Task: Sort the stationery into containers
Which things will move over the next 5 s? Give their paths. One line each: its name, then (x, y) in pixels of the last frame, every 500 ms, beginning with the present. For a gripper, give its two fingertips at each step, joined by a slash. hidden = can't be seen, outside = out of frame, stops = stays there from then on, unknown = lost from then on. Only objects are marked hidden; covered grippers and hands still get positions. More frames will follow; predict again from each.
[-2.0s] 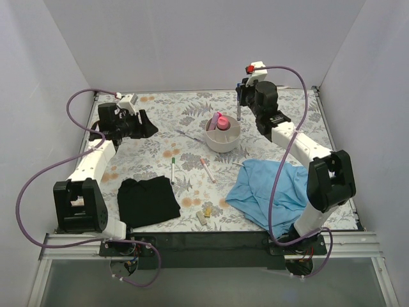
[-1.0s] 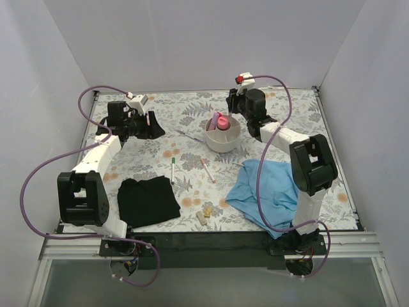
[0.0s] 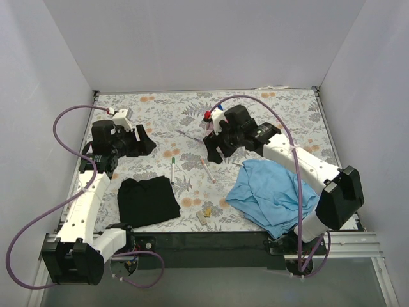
orange-capped marker: (208, 170) (208, 170) (208, 170) (211, 169) (212, 168) (223, 111) (235, 103) (232, 109) (228, 114) (226, 116) (225, 118)
robot's left gripper: (142, 145)/(155, 144) (136, 153)/(151, 151) (137, 154)/(151, 152) (137, 154)/(151, 152) (138, 153)/(152, 151) (144, 152)/(157, 148) (145, 148)/(158, 145) (145, 153)/(158, 150) (146, 151)/(158, 149) (147, 149)/(159, 147) (147, 155)/(158, 152)
robot's right gripper: (208, 158)/(219, 147) (201, 169)/(207, 164) (198, 164)/(204, 159) (204, 161)/(205, 161) (204, 159)/(205, 159) (219, 96)/(220, 95) (234, 91)/(235, 90) (227, 98)/(228, 98) (225, 101)/(226, 100) (224, 105)/(230, 102) (214, 99)/(221, 96)

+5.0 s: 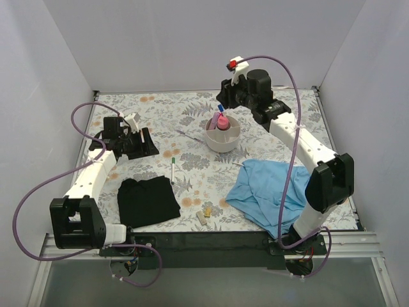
green-capped marker: (173, 171) (173, 171) (173, 171) (175, 170) (181, 166) (181, 166) (181, 166) (181, 166) (182, 160) (198, 131) (230, 101)
robot's left gripper: (147, 154)/(158, 152) (152, 158)/(155, 157) (164, 171)/(165, 170) (176, 172)/(177, 171) (171, 170)/(178, 168) (118, 160)/(133, 149) (112, 166)/(126, 153) (114, 166)/(127, 153) (114, 166)/(128, 153) (121, 158)/(134, 148) (135, 148)/(149, 141)
robot's right gripper: (217, 97)/(223, 94) (184, 147)/(189, 145) (196, 128)/(201, 127) (201, 132)/(206, 132) (197, 142)/(204, 138) (177, 165)/(177, 156) (173, 166)/(173, 160) (174, 169)/(173, 163) (174, 166)/(174, 166) (198, 99)/(198, 99) (229, 98)/(229, 98)

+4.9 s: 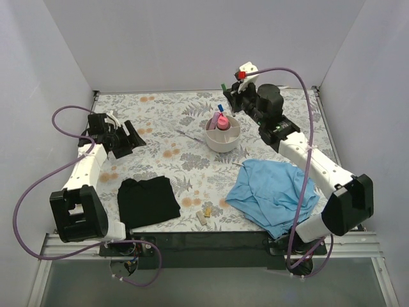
green-capped marker: (229, 100) (234, 105) (230, 109) (229, 111) (229, 116) (229, 117) hidden hidden hidden hidden hidden
robot's left gripper: (132, 151)/(146, 143) (140, 152)/(154, 147) (140, 152)/(155, 148) (141, 152)/(155, 149) (141, 153)/(156, 149) (139, 148)/(153, 144) (121, 151)/(137, 145) (123, 155)/(139, 149) (124, 156)/(140, 150) stops
robot's right gripper: (227, 90)/(227, 90) (233, 94)/(233, 94) (228, 99)/(228, 99) (227, 101)/(227, 101) (225, 107)/(231, 105) (199, 74)/(206, 64) (179, 146)/(182, 139) (182, 139)/(186, 132) (183, 137)/(186, 131) (187, 135)/(188, 134) (186, 135)/(186, 135)

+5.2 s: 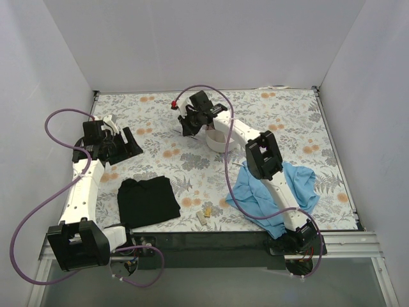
thin purple pen: (186, 135) (191, 111) (223, 120) (214, 123) (200, 127) (200, 129) (204, 131) (234, 130) (233, 124) (232, 119) (230, 120)
robot's left gripper: (127, 157)/(142, 151) (139, 148)/(148, 145) (165, 135)/(166, 134) (186, 127)/(187, 126) (196, 118)/(197, 118) (198, 119)/(198, 118) (191, 123)/(193, 123) (186, 137)/(188, 137) (185, 143)/(187, 143) (182, 147)/(188, 147) (180, 151)/(188, 151)
robot's right gripper: (184, 133)/(184, 133) (183, 99)/(183, 99) (221, 118)/(221, 118) (211, 118)/(211, 118) (200, 125)/(200, 125) (198, 128)/(198, 128) (203, 129)/(203, 129) (231, 125)/(231, 125) (232, 116)/(232, 116) stops

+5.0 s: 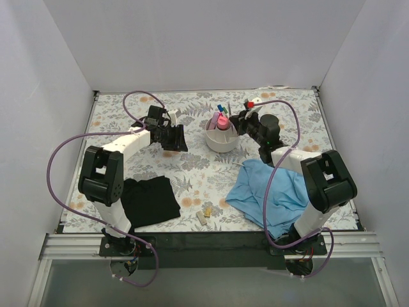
thin purple pen: (230, 120) (235, 131) stops
robot's left gripper: (181, 150)/(188, 150) (175, 156)/(184, 156) (178, 164)/(187, 166) (185, 174)/(195, 181) (189, 191)/(198, 205) (196, 190)/(205, 205) (201, 202)/(209, 216) (208, 206)/(214, 217) (206, 204)/(211, 218) (206, 205)/(208, 210) (211, 161)/(215, 167)
robot's right gripper: (232, 116)/(232, 116) (234, 114)/(240, 111) (245, 126)/(254, 121) (258, 141)/(267, 133) (264, 151)/(274, 143) (265, 155)/(275, 147) (265, 157)/(275, 149) (266, 159)/(276, 152) (267, 160)/(276, 153) (266, 160)/(276, 153) (268, 157)/(278, 150)

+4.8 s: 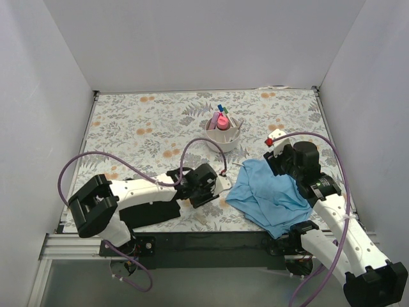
robot's left gripper: (201, 197)/(203, 203) (211, 141)/(215, 147) (213, 130)/(217, 135) (214, 129)/(219, 133) (208, 130)/(220, 138) (195, 134)/(206, 146) (190, 190)/(184, 207) (202, 209)/(194, 224) (209, 210)/(203, 223) (205, 216)/(199, 229) (207, 216)/(202, 228)
robot's right gripper: (268, 160)/(278, 152) (267, 155)/(276, 148) (269, 150)/(279, 143) (269, 150)/(279, 143) (269, 150)/(279, 143) (269, 149)/(280, 143) (270, 155)/(280, 148) (274, 158)/(284, 151) (273, 161)/(283, 155) (272, 163)/(282, 157) (271, 163)/(281, 157)

